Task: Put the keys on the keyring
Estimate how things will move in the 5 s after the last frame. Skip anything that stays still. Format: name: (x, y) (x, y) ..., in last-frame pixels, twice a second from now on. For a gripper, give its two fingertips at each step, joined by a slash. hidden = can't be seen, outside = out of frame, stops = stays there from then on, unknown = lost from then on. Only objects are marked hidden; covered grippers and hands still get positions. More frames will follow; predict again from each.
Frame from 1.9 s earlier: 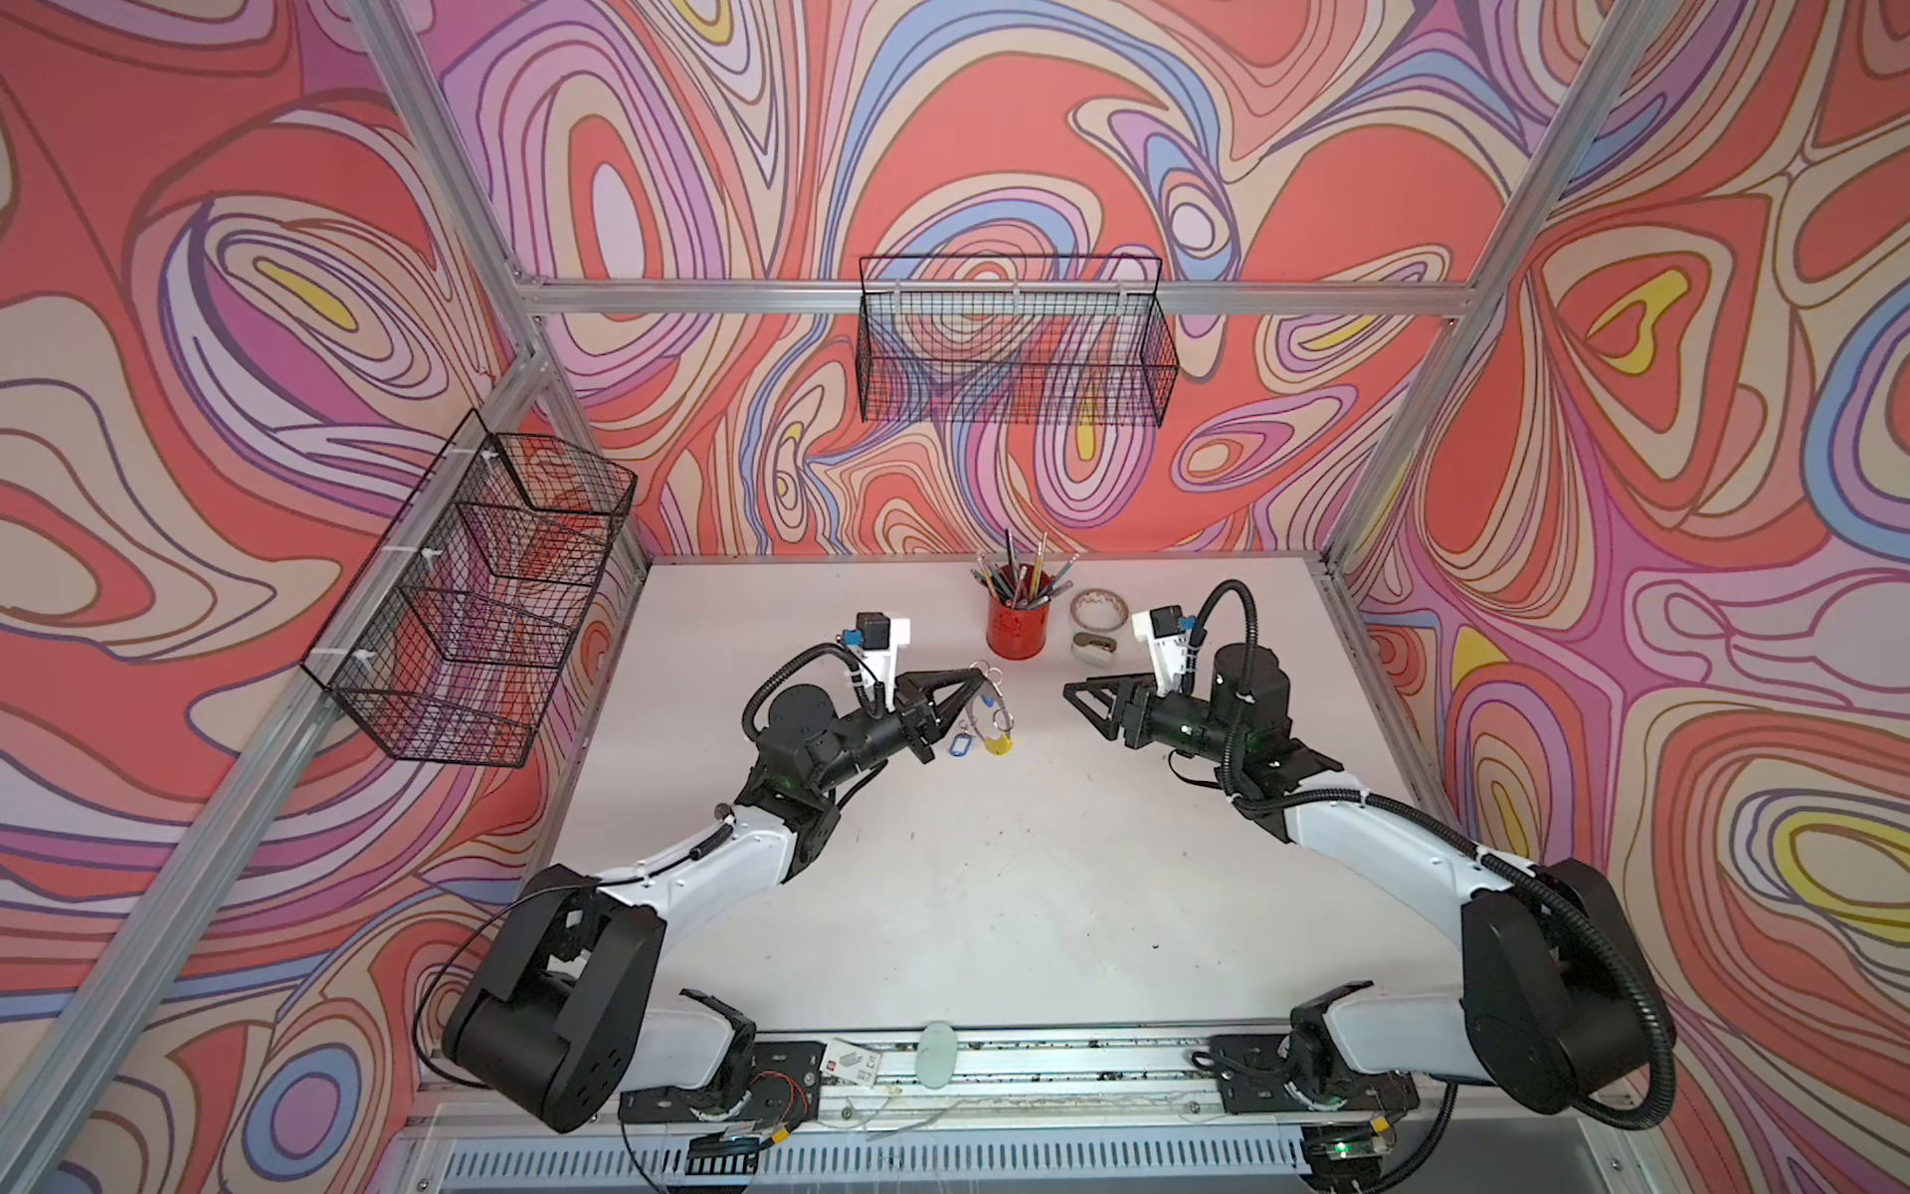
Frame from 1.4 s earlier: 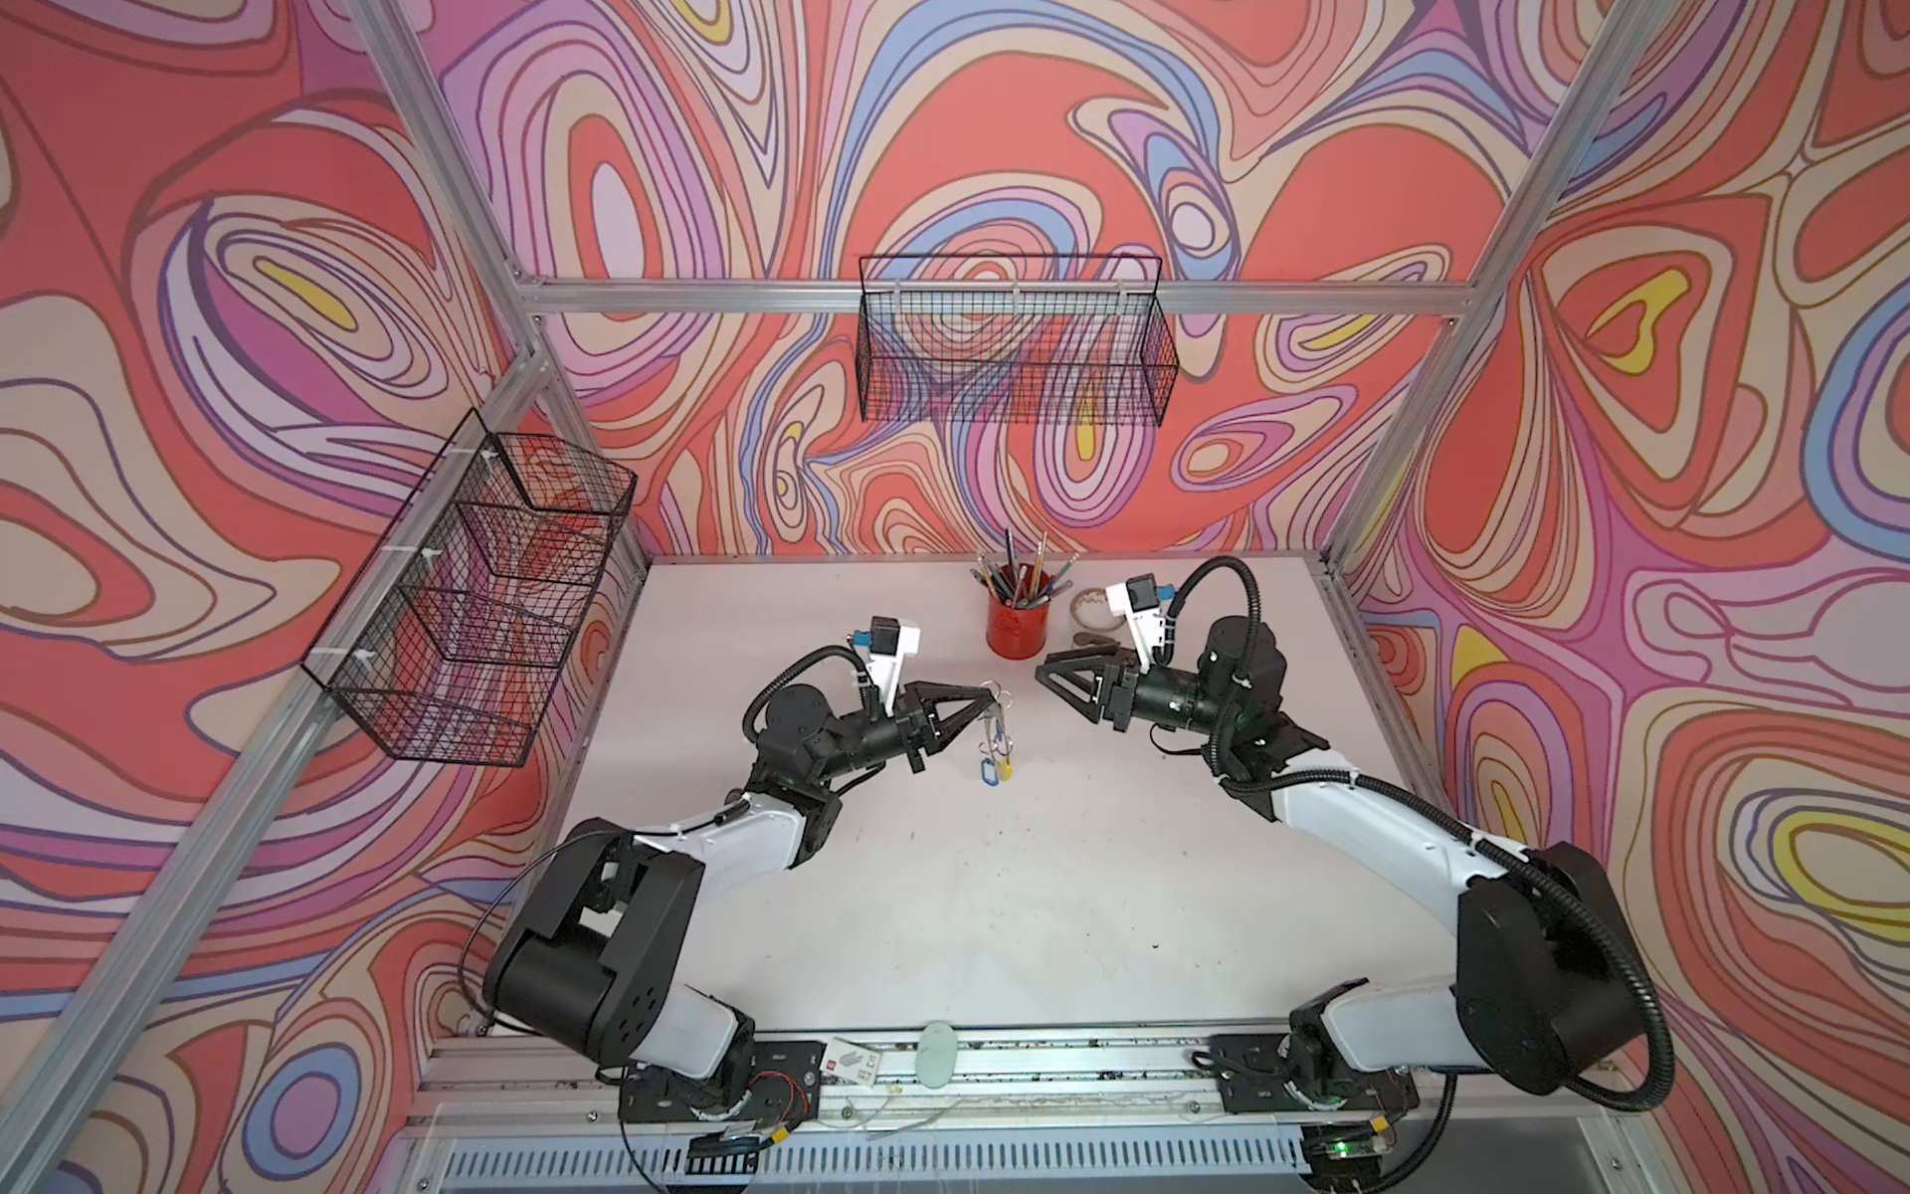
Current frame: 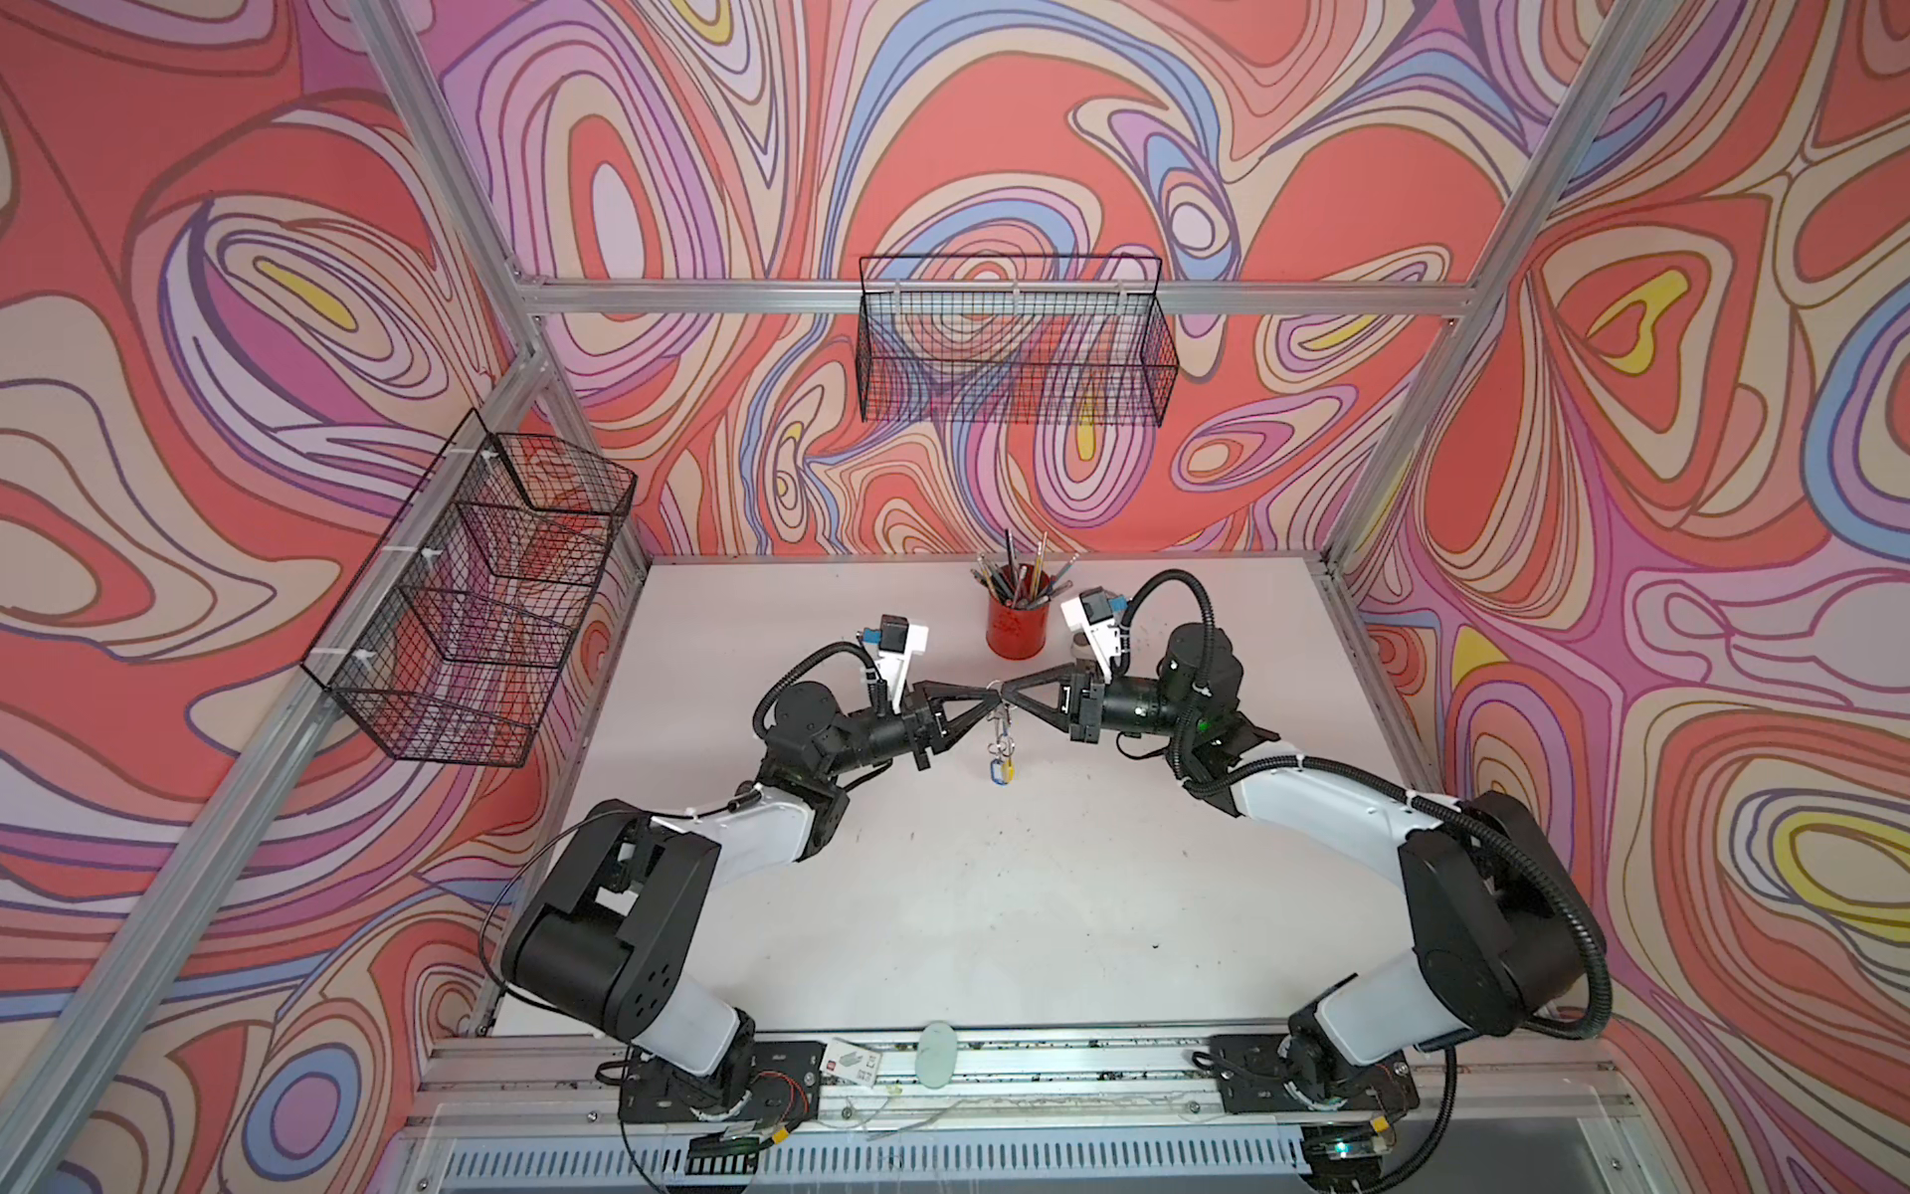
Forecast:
key with blue tag: (1000, 767) (1003, 770) (1006, 774) (1008, 777) (1004, 781) (1000, 785) (995, 783) (994, 766) (1019, 768) (1024, 746) (1023, 730)
robot's left gripper: (999, 699)/(999, 700) (998, 704)/(998, 705) (976, 711)/(987, 722) (962, 708)/(974, 737) (997, 699)/(1002, 727) (1003, 713)/(1006, 727) (1006, 720)/(1006, 721) (995, 723)/(995, 724) (1002, 718)/(1002, 719) (1011, 699)/(1012, 699) (1013, 690)/(1013, 691)
robot's right gripper: (1002, 691)/(1002, 691) (1002, 696)/(1002, 696) (1004, 702)/(1004, 702) (1016, 711)/(1016, 711) (1012, 720)/(1012, 720) (1011, 721)/(1011, 721) (1010, 724)/(1011, 720) (1030, 693)/(1038, 679) (1030, 689)/(1041, 673) (1023, 691)/(1032, 679) (1019, 687)/(1023, 681)

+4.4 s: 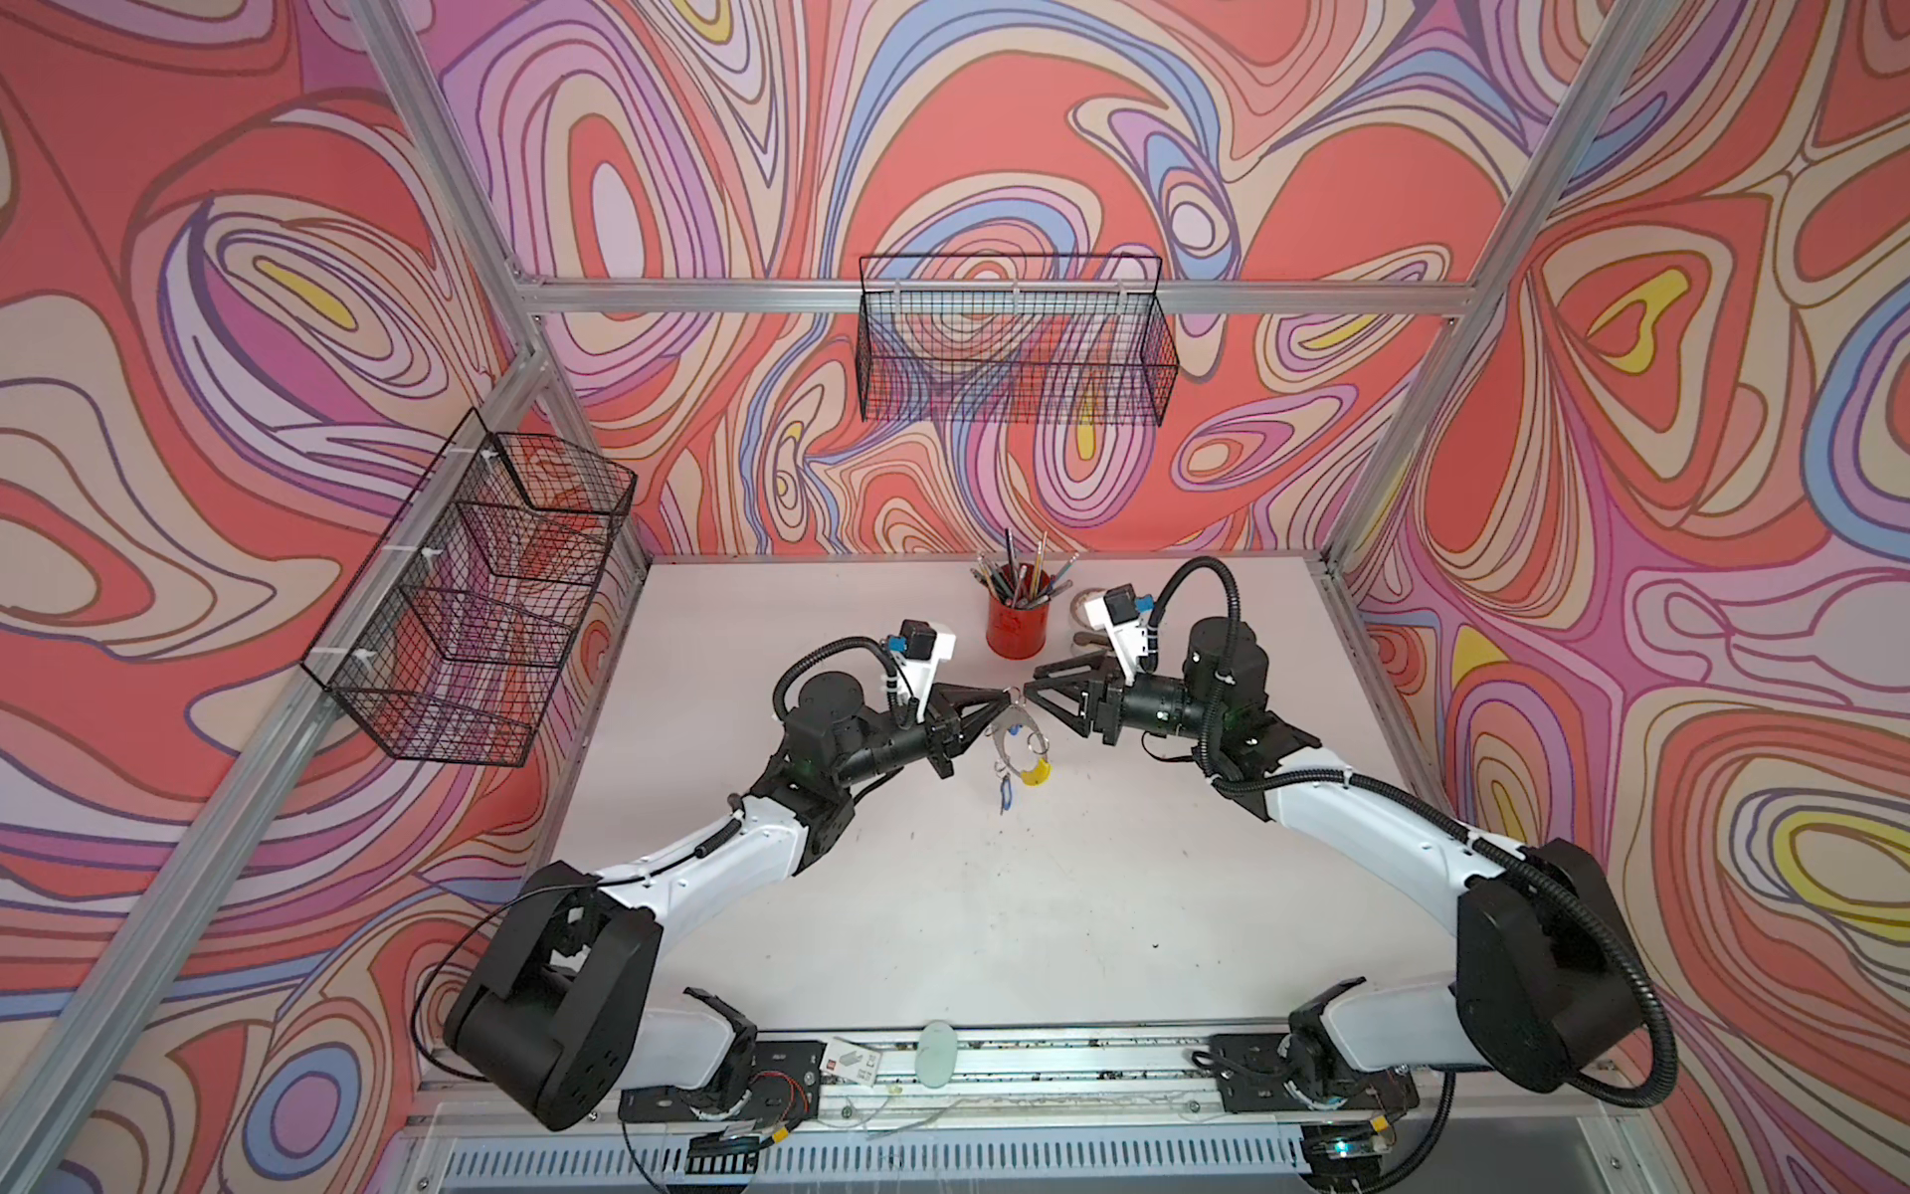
key with blue tag: (1024, 749) (1024, 731) (1017, 749) (1011, 765) (1006, 757) (1006, 757) (1014, 770) (1020, 783) stops
key with blue tag: (1006, 791) (990, 754) (1000, 762) (1010, 771) (1000, 761) (999, 761) (1009, 776) (1018, 789) stops
robot's right gripper: (1026, 689)/(1035, 676) (1020, 687)/(1025, 680) (1018, 687)/(1019, 685) (1016, 689)/(1016, 689) (1015, 695)/(1015, 695) (1024, 688)/(1024, 688) (1031, 714)/(1031, 714) (1026, 718)/(1026, 718) stops

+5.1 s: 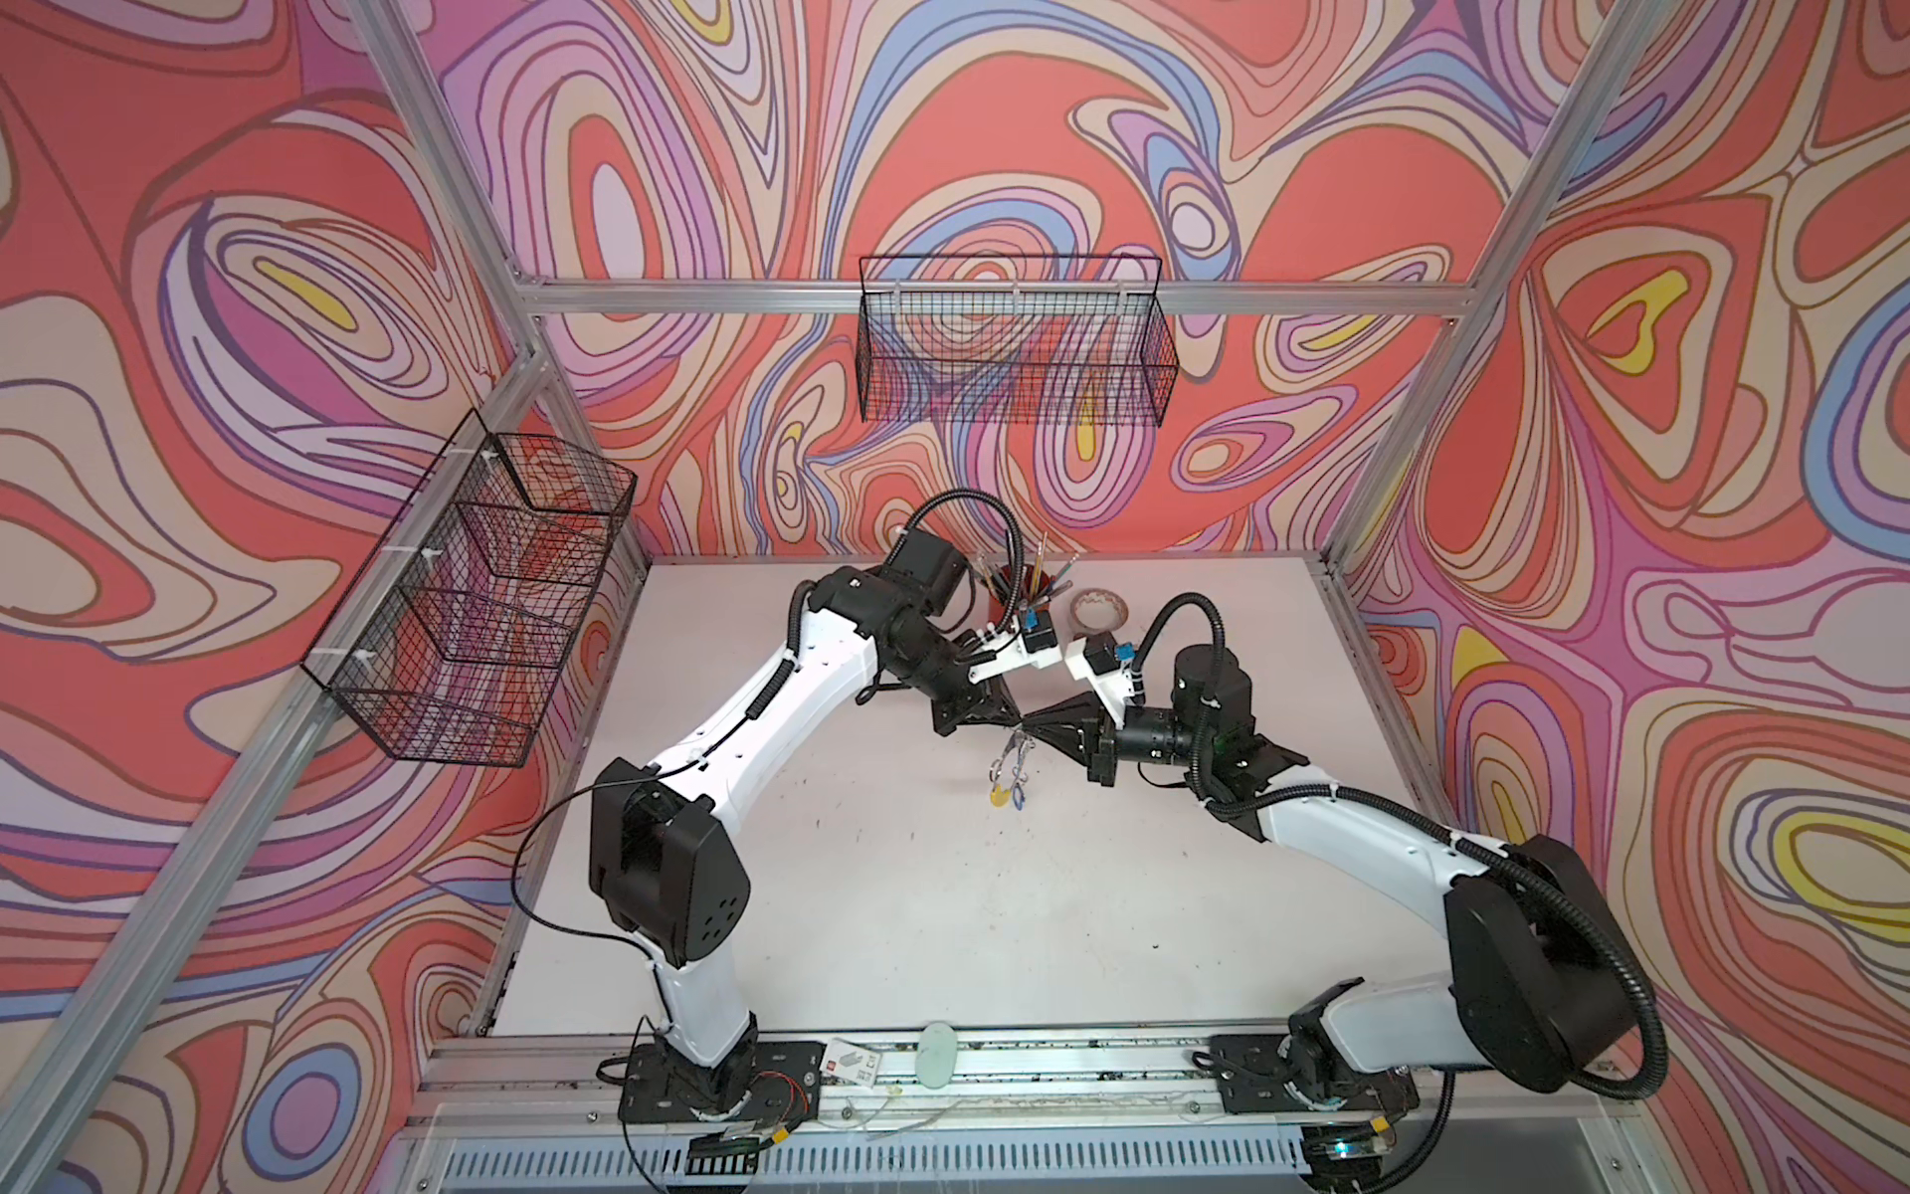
key with blue tag: (1018, 791) (997, 773) (1015, 776) (1014, 737) (1009, 731) (1020, 725) (1019, 717) (1027, 707) (1038, 725) (1042, 734) (1040, 742)
key with blue tag: (1018, 797) (994, 776) (994, 800) (992, 774) (998, 750) (981, 766) (976, 781) (991, 773) stops
robot's right gripper: (1022, 725)/(1022, 725) (1026, 717)/(1030, 707) (1047, 688)/(1055, 679) (1031, 704)/(1038, 696) (1019, 716)/(1027, 705) (1019, 714)/(1021, 710) (1022, 710)/(1022, 710) (1030, 715)/(1030, 715) (1032, 723)/(1032, 723) (1031, 725)/(1035, 721) (1029, 712)/(1041, 701)

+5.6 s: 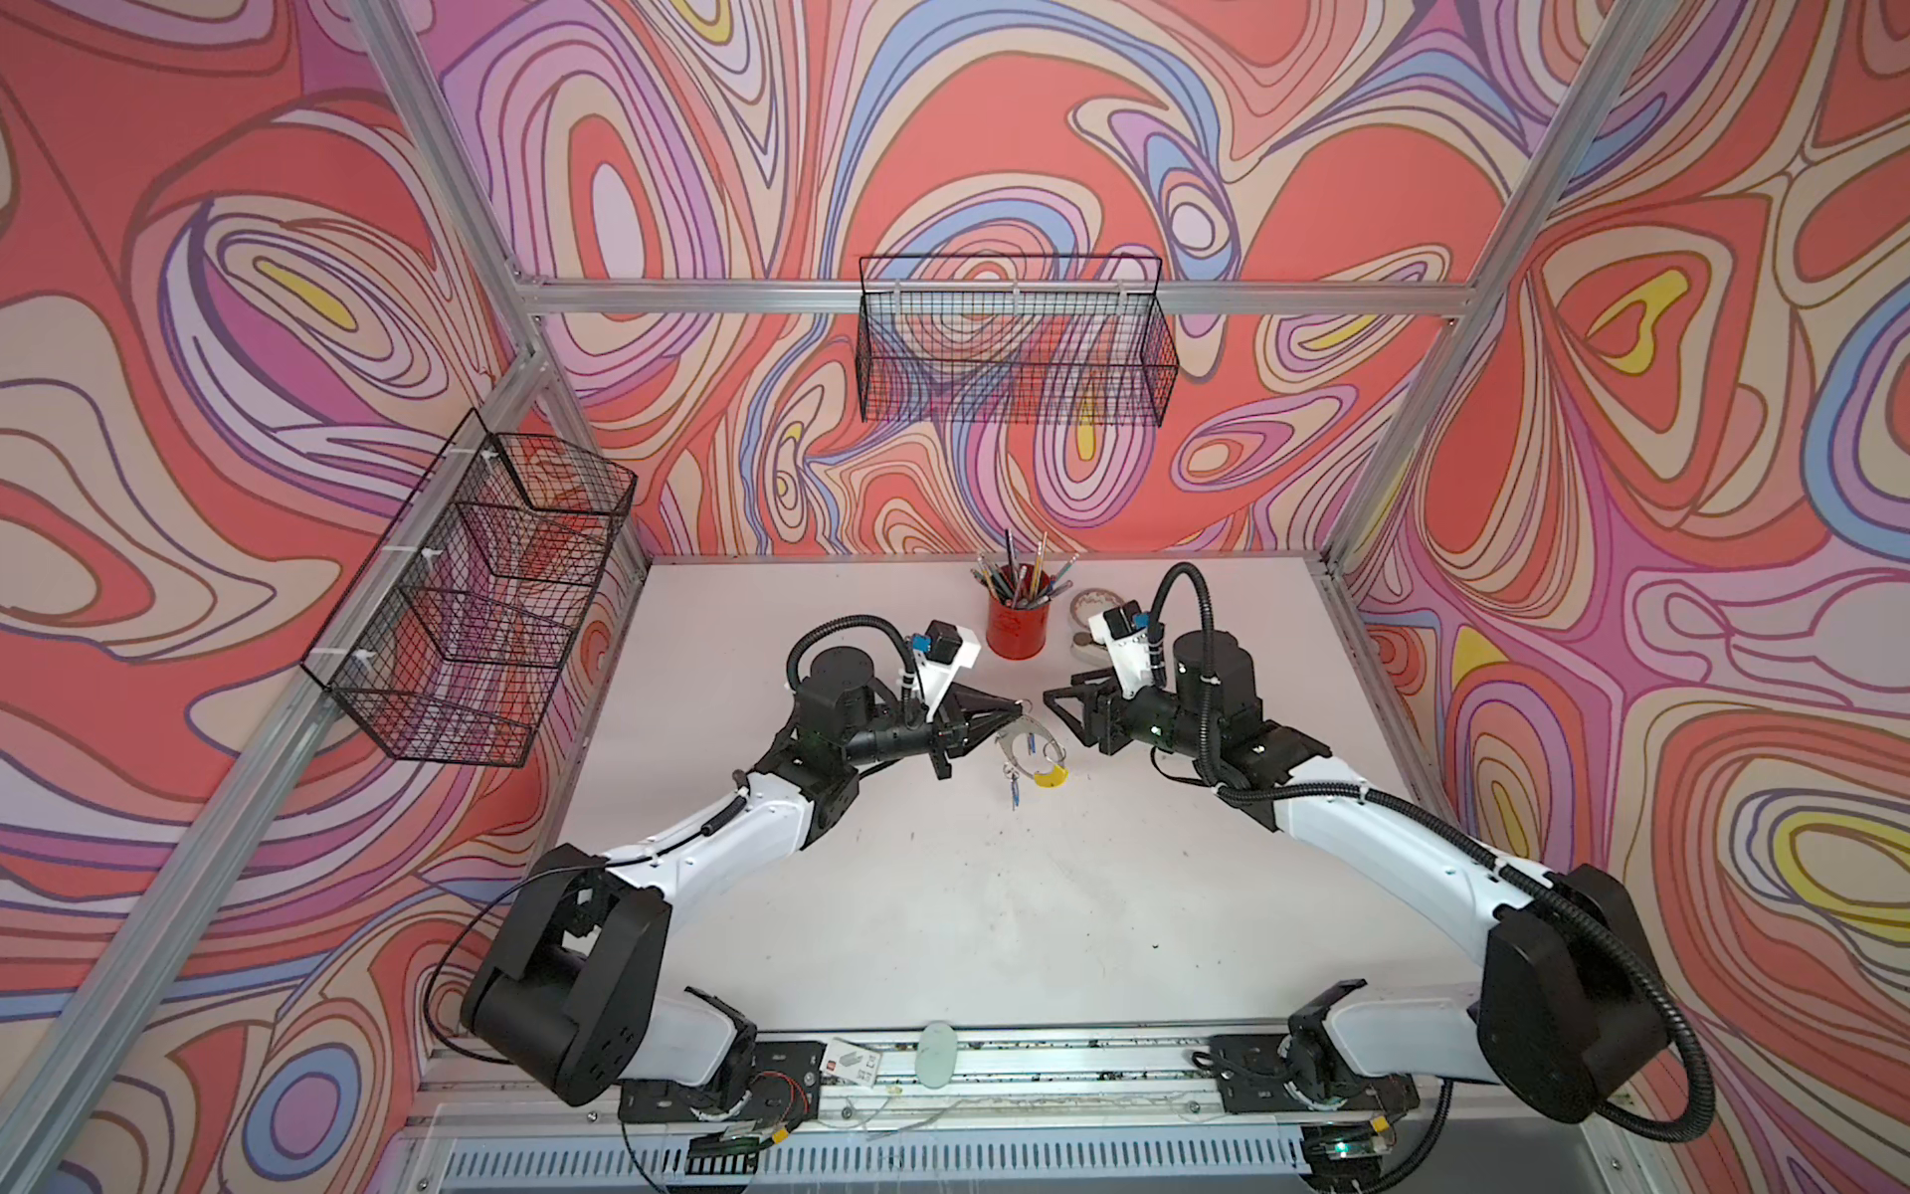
robot's right gripper: (1044, 697)/(1069, 683) (1022, 725)/(1042, 708) (1017, 730)/(1034, 715) (1060, 703)/(1089, 690) (1030, 735)/(1056, 717) (1022, 737)/(1046, 721) (1023, 731)/(1031, 724) (1030, 728)/(1030, 728) stops

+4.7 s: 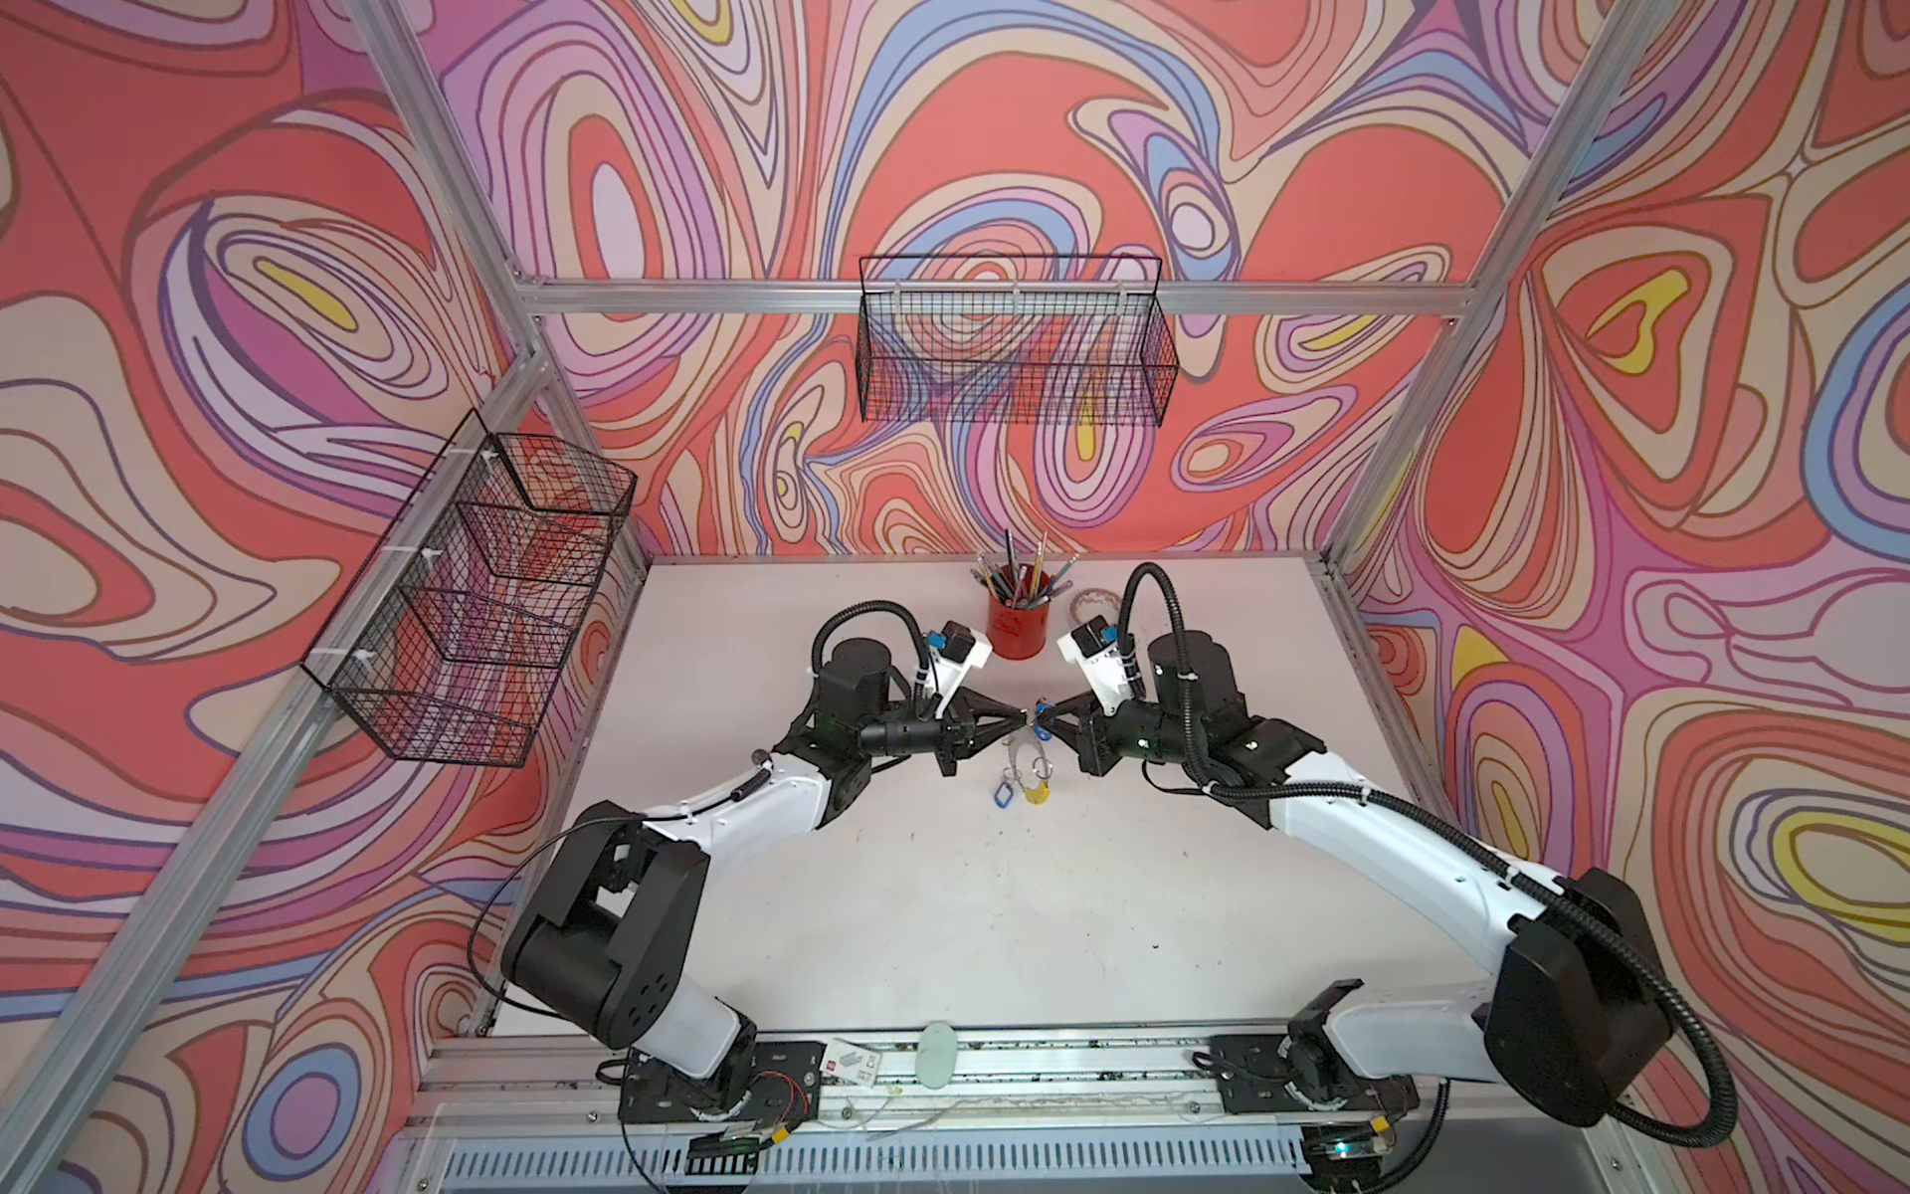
large metal keyring with yellow sleeve: (1030, 761) (1030, 759) (1033, 755) (1026, 751) (1019, 747) (1016, 745) (1015, 744) (1015, 740) (1015, 737) stops
key with blue tag: (1042, 719) (1044, 723) (1045, 728) (1034, 741) (1023, 753) (1019, 750) (1018, 744) (1019, 739) (1021, 731) (1024, 718) (1011, 732)
robot's left gripper: (1025, 720)/(1026, 721) (1024, 718)/(1025, 718) (1023, 716)/(1023, 717) (1019, 712)/(1020, 713) (1015, 707)/(1016, 708) (1013, 709)/(1014, 710) (1013, 707)/(1014, 707) (1014, 697)/(1015, 698) (1012, 697)/(1013, 698) (1006, 690)/(1012, 693) (937, 689)/(963, 693)
robot's right gripper: (1039, 717)/(1039, 717) (1044, 727)/(1044, 727) (1043, 732)/(1043, 732) (1054, 726)/(1069, 719) (1042, 755)/(1067, 738) (1016, 786)/(1036, 773) (1021, 771)/(1036, 763) (1016, 777)/(1034, 767) (1022, 769)/(1022, 769) (1045, 768)/(1045, 768) (1035, 725)/(1035, 725)

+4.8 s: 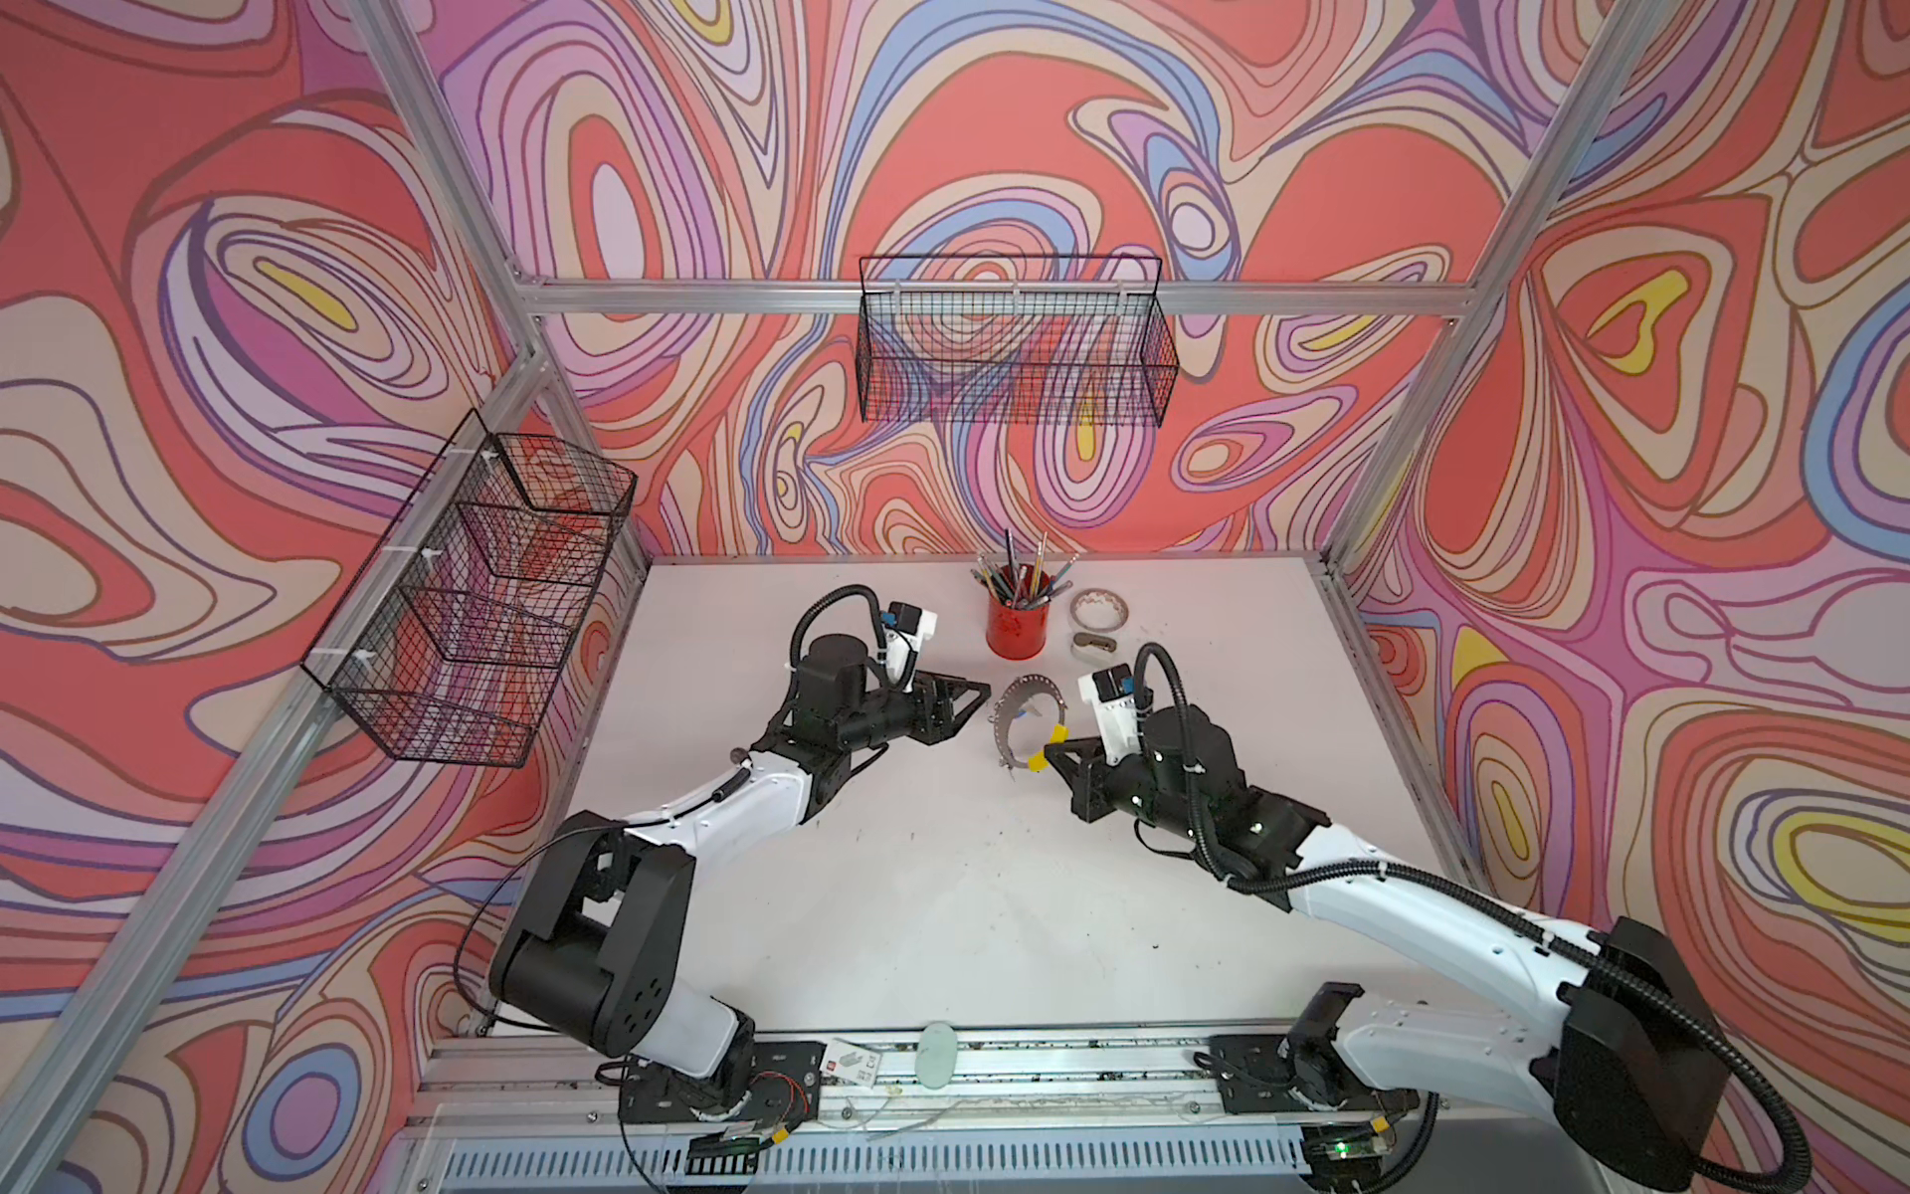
large metal keyring with yellow sleeve: (1030, 722) (988, 722) (998, 748) (1008, 773) (1015, 788) stops
key with blue tag: (1030, 710) (982, 764) stops
key with blue tag: (1009, 761) (976, 785) (974, 797) (971, 808) stops
robot's left gripper: (967, 684)/(989, 691) (898, 679)/(929, 681) (840, 696)/(881, 691) (844, 702)/(885, 697) (842, 698)/(884, 692) (825, 680)/(885, 672) (773, 678)/(836, 657) (715, 746)/(788, 721) (713, 756)/(786, 739) (717, 705)/(794, 696) (722, 736)/(794, 731)
robot's right gripper: (1047, 749)/(1047, 749) (1008, 740)/(1008, 740) (951, 765)/(951, 765) (1033, 795)/(1033, 795) (1074, 784)/(1088, 786) (1085, 693)/(1142, 699) (1148, 630)/(1207, 642) (1213, 703)/(1282, 717) (1229, 710)/(1298, 727) (1222, 696)/(1291, 710) (1220, 688)/(1287, 703)

